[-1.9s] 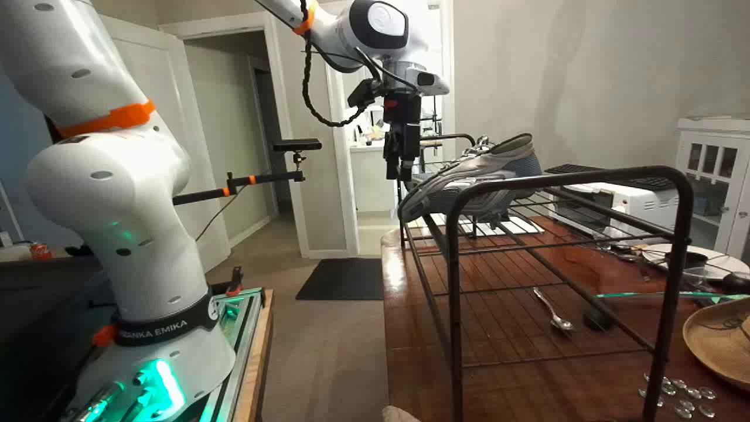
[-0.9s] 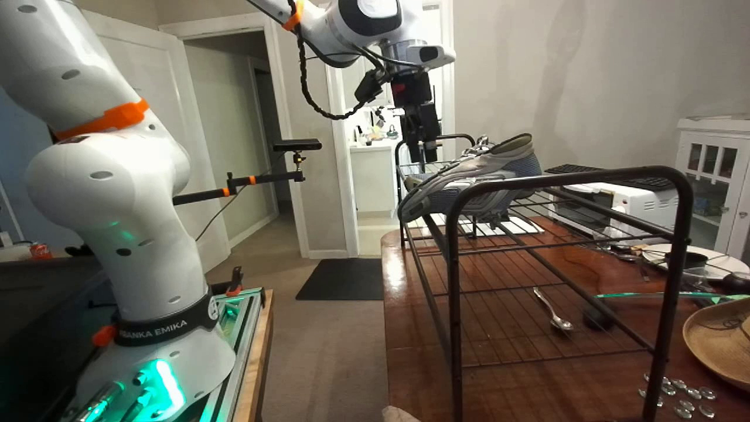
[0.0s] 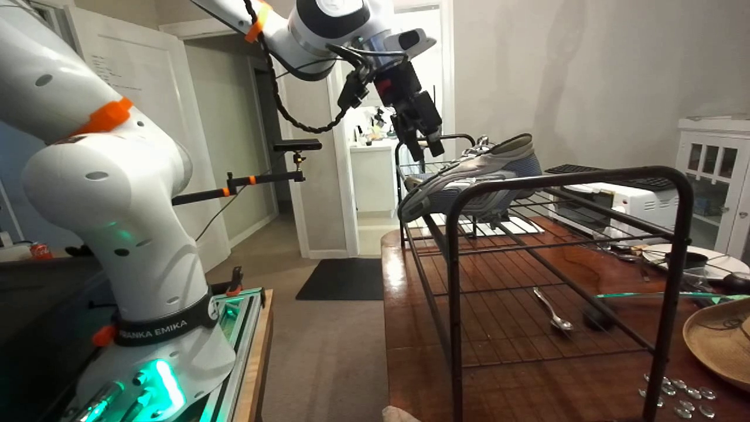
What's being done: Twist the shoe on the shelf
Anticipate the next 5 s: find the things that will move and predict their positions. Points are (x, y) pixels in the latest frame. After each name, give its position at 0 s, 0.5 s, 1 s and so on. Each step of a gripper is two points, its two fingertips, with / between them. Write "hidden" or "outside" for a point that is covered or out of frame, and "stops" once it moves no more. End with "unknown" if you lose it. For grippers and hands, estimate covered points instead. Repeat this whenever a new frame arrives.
gray and blue sneaker: (478, 184) (478, 184) (478, 184) (478, 184) (479, 184) (490, 186) (504, 189) (518, 191) (516, 188) (507, 180) (523, 187)
gripper: (439, 155)/(420, 161) (433, 168)/(411, 170) (428, 164)/(404, 169) (429, 169)/(406, 176) (434, 184)/(414, 185) (452, 192)/(434, 188) (458, 196)/(447, 192) (464, 192)/(457, 191) (468, 190)/(458, 193) (462, 183)/(445, 190) (478, 156)/(436, 180)

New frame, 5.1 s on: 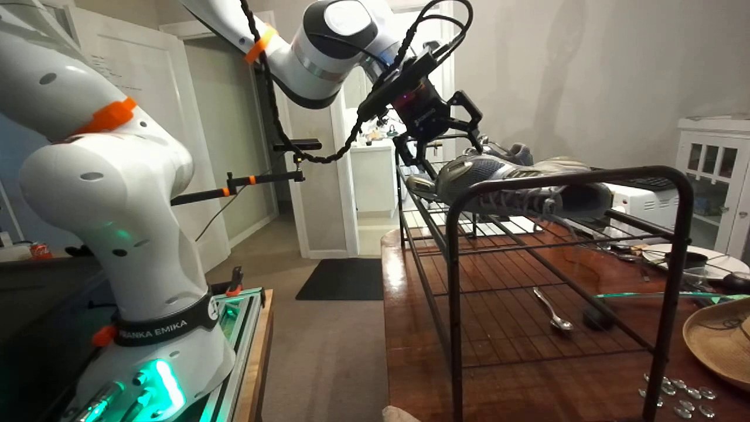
gray and blue sneaker: (525, 188) (525, 188) (526, 188) (526, 188) (537, 189) (531, 174) (524, 168) (526, 163) (528, 158) (525, 160) (521, 163)
gripper: (479, 153)/(437, 178) (493, 142)/(450, 169) (507, 138)/(465, 163) (490, 175)/(461, 182) (481, 185)/(473, 185) (484, 164)/(474, 168) (478, 160)/(465, 167) (487, 154)/(471, 163) (496, 147)/(480, 157) (498, 142)/(480, 154) (489, 145)/(457, 163)

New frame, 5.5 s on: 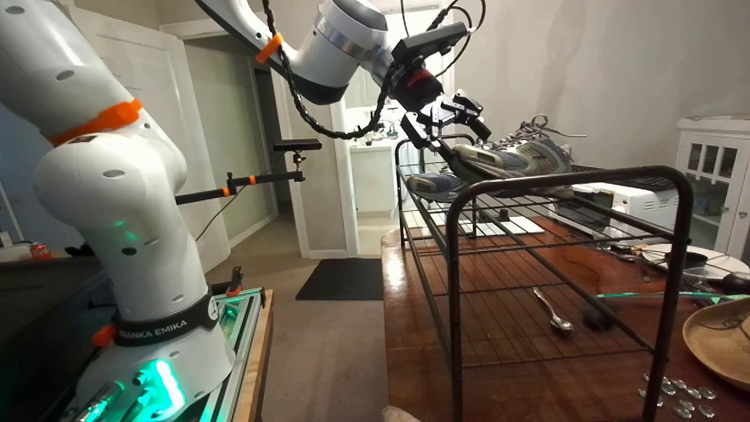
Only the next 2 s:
gray and blue sneaker: (517, 165) (517, 178) (517, 190) stops
gripper: (487, 137)/(454, 157) (480, 113)/(437, 138) (468, 115)/(422, 142) (455, 131)/(415, 153) (447, 133)/(417, 148)

